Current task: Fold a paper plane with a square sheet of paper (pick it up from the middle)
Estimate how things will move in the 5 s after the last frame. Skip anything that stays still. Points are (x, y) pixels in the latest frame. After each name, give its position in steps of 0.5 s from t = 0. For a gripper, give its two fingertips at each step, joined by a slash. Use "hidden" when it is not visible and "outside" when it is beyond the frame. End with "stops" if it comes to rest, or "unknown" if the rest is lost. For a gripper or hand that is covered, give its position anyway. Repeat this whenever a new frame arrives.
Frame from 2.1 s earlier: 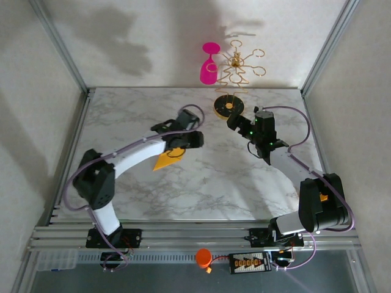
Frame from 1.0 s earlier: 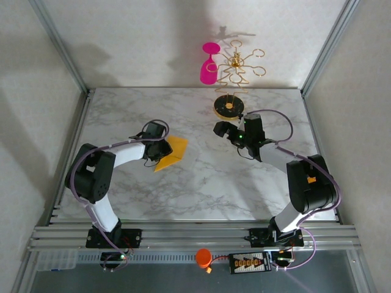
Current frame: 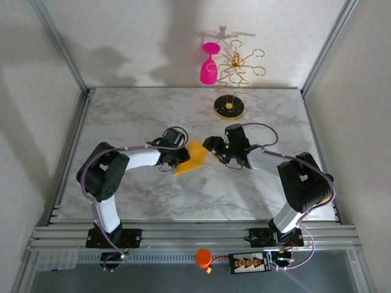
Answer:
robot's right gripper: (204, 146)/(213, 154) (204, 148)/(212, 156) (204, 150)/(211, 158) (199, 155)/(206, 161) (196, 159)/(203, 166) (194, 160)/(201, 166) (195, 161)/(202, 167) stops

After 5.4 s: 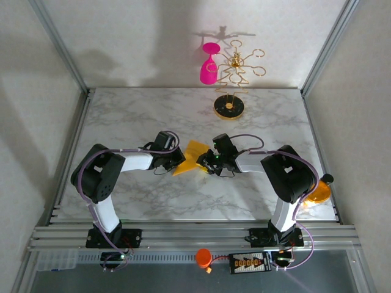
orange folded paper: (192, 157) (191, 157) (191, 156) (194, 154) (199, 151) (204, 149) (205, 150) (206, 152) (208, 153) (213, 153) (214, 152)
robot's left gripper: (183, 161)/(183, 160) (183, 161)/(183, 160) (182, 161)/(183, 160) (180, 161)/(182, 159) (176, 151)/(186, 147) (187, 148)/(201, 155) (192, 153)/(203, 161) (197, 158)/(201, 162) (199, 162)/(200, 163) (202, 164)/(202, 164) (203, 166)/(203, 166)
robot's right gripper: (197, 164)/(201, 168) (197, 161)/(200, 164) (196, 162)/(198, 164) (196, 163)/(196, 164) (205, 152)/(205, 152) (207, 152)/(207, 153) (206, 152)/(207, 153) (206, 153)/(206, 153) (205, 151)/(209, 156) (211, 146)/(218, 156) (216, 144)/(224, 154)

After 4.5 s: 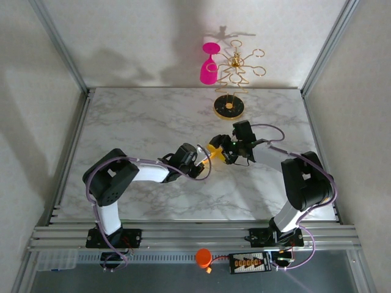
robot's right gripper: (211, 146)/(219, 156) (216, 144)/(224, 154) (218, 145)/(226, 155) (217, 144)/(226, 154) (215, 145)/(222, 153) (211, 154)/(214, 156) (208, 155)/(209, 157) stops

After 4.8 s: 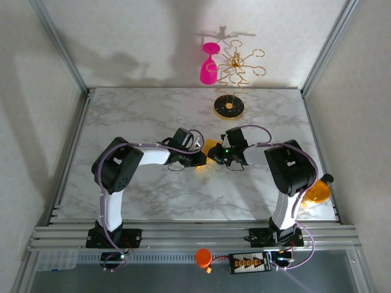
robot's left gripper: (204, 163)/(206, 163) (200, 166)/(203, 166) (200, 167)/(201, 167) (199, 167)/(201, 167) (199, 167)/(200, 166) (200, 165)/(201, 165) (201, 161)/(201, 161) (202, 168)/(203, 168) (204, 169)/(204, 169) (200, 168)/(200, 168) (198, 168)/(199, 168)
robot's right gripper: (208, 157)/(209, 158) (207, 157)/(209, 158) (204, 155)/(206, 156) (201, 157)/(203, 158) (203, 151)/(208, 154) (213, 147)/(220, 151) (224, 143)/(232, 150) (228, 145)/(236, 152) (227, 146)/(235, 153) (214, 150)/(219, 154) (202, 157)/(204, 158)

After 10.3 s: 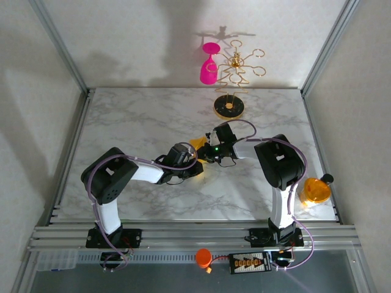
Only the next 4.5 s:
robot's left gripper: (202, 170)/(203, 169) (203, 171)/(204, 171) (203, 176)/(203, 176) (194, 166)/(195, 166) (195, 163)/(196, 162) (196, 165)/(196, 165) stops
robot's right gripper: (196, 158)/(198, 159) (196, 158)/(198, 159) (196, 158)/(198, 159) (196, 157)/(198, 158) (196, 155)/(198, 156) (196, 154)/(198, 156) (198, 149)/(200, 151) stops

